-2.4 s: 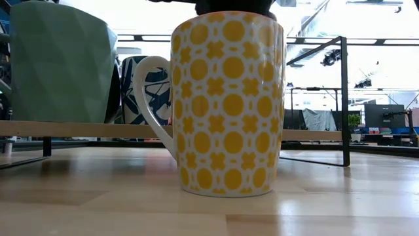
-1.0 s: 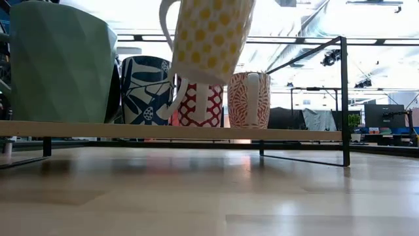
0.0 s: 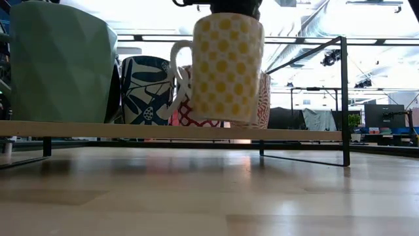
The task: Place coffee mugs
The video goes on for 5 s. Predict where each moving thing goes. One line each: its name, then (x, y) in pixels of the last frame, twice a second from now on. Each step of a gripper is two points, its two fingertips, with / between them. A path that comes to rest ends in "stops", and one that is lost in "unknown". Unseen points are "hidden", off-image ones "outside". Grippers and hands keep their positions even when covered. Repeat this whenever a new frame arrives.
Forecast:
yellow patterned mug: (224, 68) (230, 77) (231, 79) (231, 79) (231, 79) (231, 79) (231, 79) (231, 79) (238, 80) (250, 82) (265, 84)
robot's right gripper: (215, 71)/(215, 71) (222, 80)/(222, 80) (225, 81)/(224, 82) (227, 79)/(224, 82) (220, 20)/(218, 28) outside outside outside/(169, 7) (198, 33)/(192, 42) (213, 48)/(208, 55) (239, 63)/(232, 68)

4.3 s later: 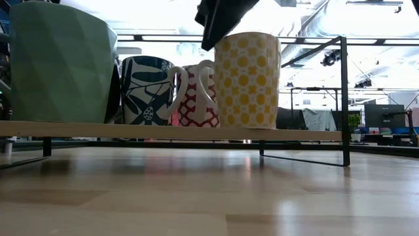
yellow patterned mug: (244, 81) (259, 83) (274, 85) (278, 85) (279, 86) (282, 88) stops
robot's right gripper: (212, 45)/(207, 52) (227, 55)/(221, 61) (239, 63)/(231, 68) (248, 50)/(238, 58) (276, 49)/(262, 57) (276, 59)/(263, 65) (280, 62)/(268, 68) (247, 30)/(235, 39) outside outside outside

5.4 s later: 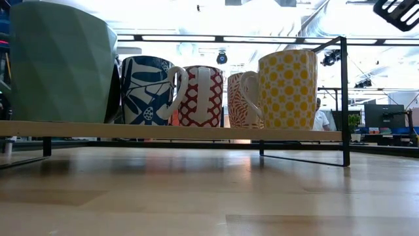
blue and white two-tone mug: hidden hidden hidden hidden hidden hidden hidden hidden hidden (415, 69) (380, 37)
robot's right gripper: outside outside outside outside outside outside/(377, 51) outside/(396, 63) outside outside outside (388, 94)/(387, 95)

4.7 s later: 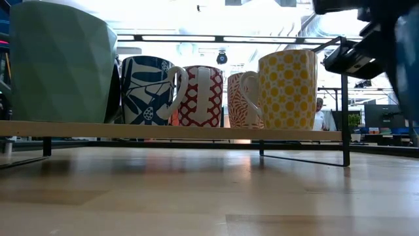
blue and white two-tone mug: (415, 69) (357, 16) hidden (221, 29) (234, 46) (227, 43) (220, 25) (223, 41) (241, 53) (229, 56) (224, 65)
robot's right gripper: outside (322, 26)/(322, 26) outside (223, 52)/(223, 52) (236, 68)/(236, 68) (230, 65)/(230, 65) (215, 53)/(215, 53) (224, 61)/(224, 61) (240, 69)/(240, 69) (227, 71)/(227, 71) (223, 78)/(223, 78)

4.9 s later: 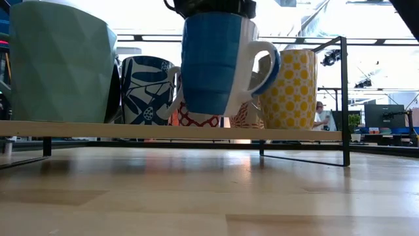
blue and white two-tone mug: (224, 64) (225, 70) (226, 75) (226, 75) (221, 77) (221, 77) (223, 77) (227, 79) stops
robot's right gripper: (223, 77)/(223, 77) (223, 80)/(223, 80) (224, 86)/(224, 86) (223, 87)/(223, 87) (220, 92)/(220, 92) (221, 92)/(221, 92) (224, 92)/(224, 92) (228, 94)/(228, 94) (225, 93)/(229, 95) (224, 65)/(229, 69) (226, 51)/(231, 56)

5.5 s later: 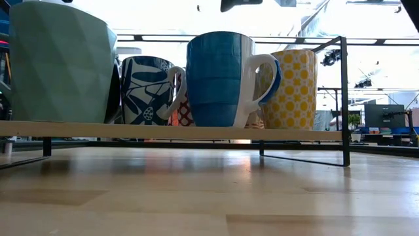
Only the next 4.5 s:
blue and white two-tone mug: (227, 79) (227, 79) (229, 80) (235, 81) stops
robot's right gripper: outside/(224, 11) outside/(172, 13) (164, 36)/(169, 44) (180, 50)/(183, 55) (176, 51)/(179, 56) outside outside outside outside outside

